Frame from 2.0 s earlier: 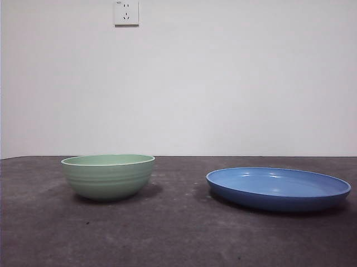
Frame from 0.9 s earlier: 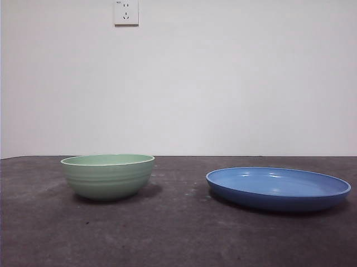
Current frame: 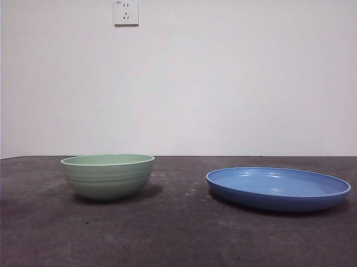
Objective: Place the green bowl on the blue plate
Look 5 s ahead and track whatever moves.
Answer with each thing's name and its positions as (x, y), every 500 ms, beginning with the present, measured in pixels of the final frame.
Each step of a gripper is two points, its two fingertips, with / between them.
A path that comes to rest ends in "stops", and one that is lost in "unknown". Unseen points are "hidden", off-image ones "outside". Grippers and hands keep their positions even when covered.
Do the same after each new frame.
green bowl: (108, 177) (108, 177) (108, 177) (108, 177) (108, 177) (108, 177) (108, 177) (108, 177) (110, 175) (141, 132) (209, 93)
left gripper: outside outside outside outside (36, 43)/(70, 30) (52, 113)/(87, 104) (59, 160)/(95, 154) (66, 170)/(88, 167) (72, 166)/(84, 165) (102, 124)/(109, 122) (167, 95)/(174, 92)

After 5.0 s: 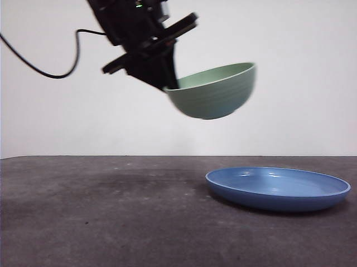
green bowl: (212, 91) (250, 136) (274, 164) (277, 174) (277, 174) (277, 174) (277, 174) (277, 174) (277, 174) (276, 174) (273, 174)
left gripper: (170, 93)/(177, 91) (207, 138)/(214, 136) (228, 162)/(237, 160) (223, 172)/(243, 164) outside outside outside outside outside outside outside
right gripper: outside outside outside outside outside outside outside outside (331, 152)/(354, 163) (324, 179)/(346, 188) (325, 184)/(335, 187)

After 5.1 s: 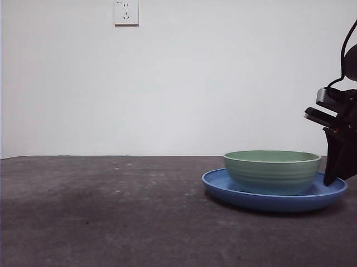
green bowl: (272, 174) (235, 136) (185, 139) (170, 170) (170, 174) stops
blue plate: (274, 189) (236, 151) (183, 155) (169, 187) (170, 190) stops
right gripper: (326, 185)/(332, 187) (289, 147)/(294, 149) (240, 152)/(245, 153) (225, 176)/(237, 181) (221, 166)/(248, 181) (270, 77)/(295, 96) (318, 0)/(341, 26) outside outside outside outside

